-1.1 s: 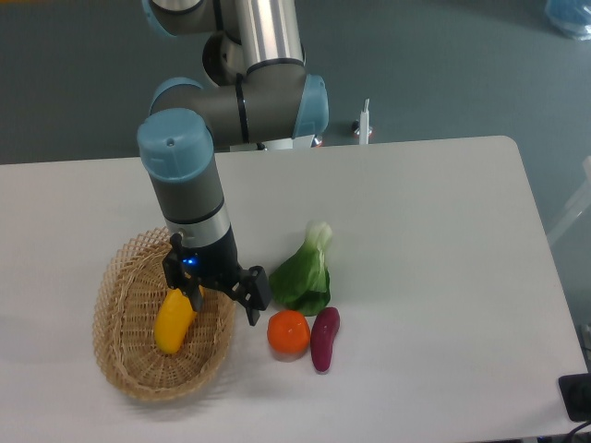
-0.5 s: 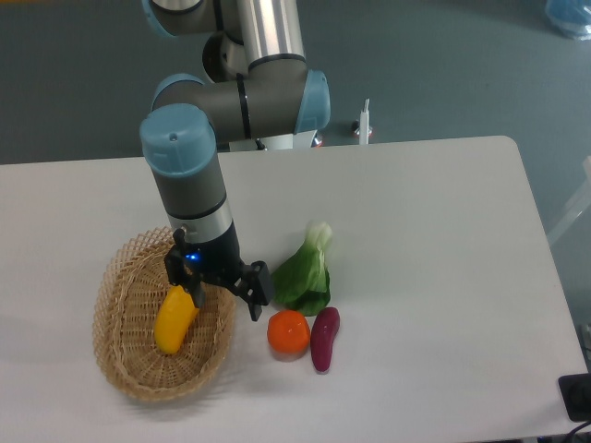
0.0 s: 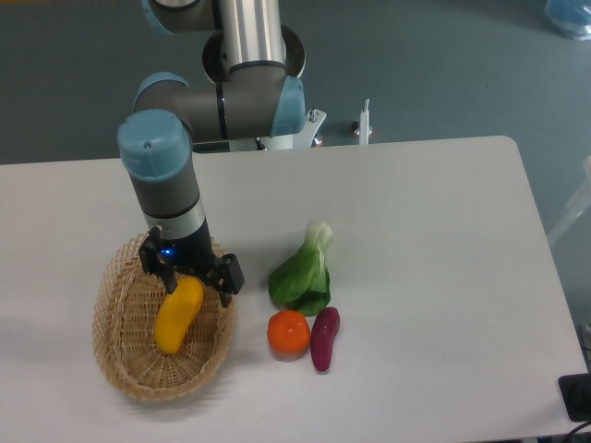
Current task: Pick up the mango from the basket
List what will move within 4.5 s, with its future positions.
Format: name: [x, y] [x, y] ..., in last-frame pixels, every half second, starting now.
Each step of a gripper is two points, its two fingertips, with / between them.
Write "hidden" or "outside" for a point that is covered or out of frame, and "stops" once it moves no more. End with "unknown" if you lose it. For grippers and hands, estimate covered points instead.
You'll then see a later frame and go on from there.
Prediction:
yellow mango: [178, 315] [178, 315] [178, 315] [175, 316] [175, 316] [191, 314] [295, 296] [407, 252] [446, 235] [454, 232]
gripper: [222, 302]/[172, 290] [208, 298]/[160, 285] [195, 307]/[150, 292] [197, 311]/[152, 295] [189, 311]/[162, 301] [198, 306]/[174, 299] [316, 291]/[288, 285] [434, 238]/[405, 231] [471, 224]/[442, 217] [472, 225]/[443, 218]

